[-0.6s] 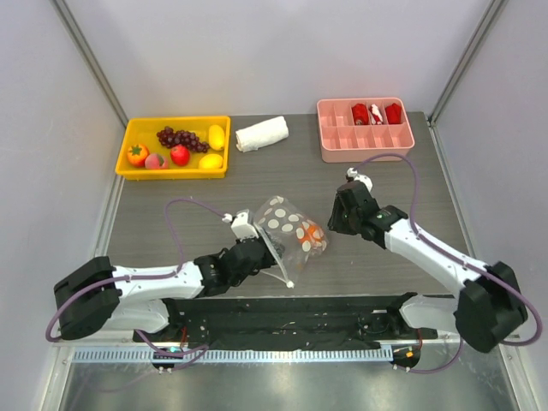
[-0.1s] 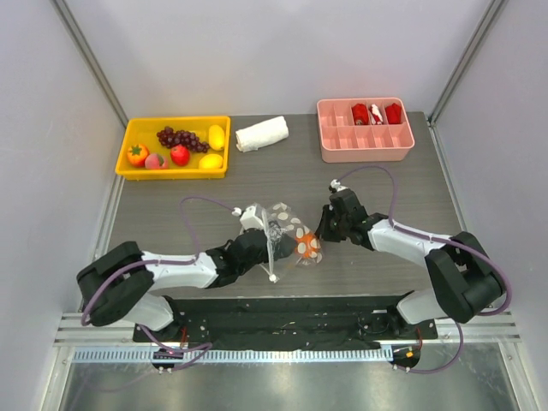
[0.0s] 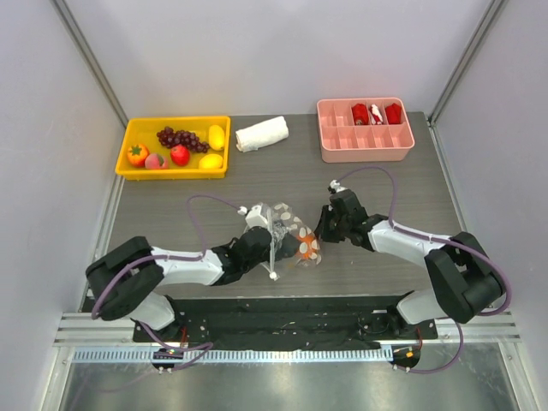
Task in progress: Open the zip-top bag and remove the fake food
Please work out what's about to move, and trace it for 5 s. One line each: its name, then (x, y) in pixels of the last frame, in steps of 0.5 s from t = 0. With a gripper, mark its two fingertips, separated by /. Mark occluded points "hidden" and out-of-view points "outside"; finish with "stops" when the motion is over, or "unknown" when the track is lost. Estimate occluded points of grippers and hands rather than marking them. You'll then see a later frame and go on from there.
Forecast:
clear polka-dot zip-top bag: (293, 240) (295, 241) (298, 242) (298, 244) (296, 244) (288, 237) (287, 236) (291, 231) (308, 212) (311, 205) (313, 206)
fake orange fruit: (307, 246) (311, 251) (315, 257) (310, 259) (302, 257) (294, 243) (291, 242) (290, 249) (254, 237) (211, 192) hidden
robot's left gripper: (284, 246)/(300, 242) (298, 254)/(314, 249) (302, 255)/(316, 250) (307, 261)/(320, 257) (296, 255)/(310, 253) (288, 233)/(306, 235) (289, 244)/(306, 244) (298, 248)/(314, 248) (254, 249)/(270, 253) (197, 187)/(216, 181) (186, 144)/(202, 137)
robot's right gripper: (313, 236)/(314, 236) (307, 237)/(307, 237) (336, 240)/(336, 240) (319, 260)/(319, 260) (323, 258)/(329, 259) (313, 254)/(336, 253) (300, 271)/(315, 263) (301, 260)/(302, 260) (331, 235)/(331, 235) (323, 238)/(348, 240) (329, 237)/(356, 239)

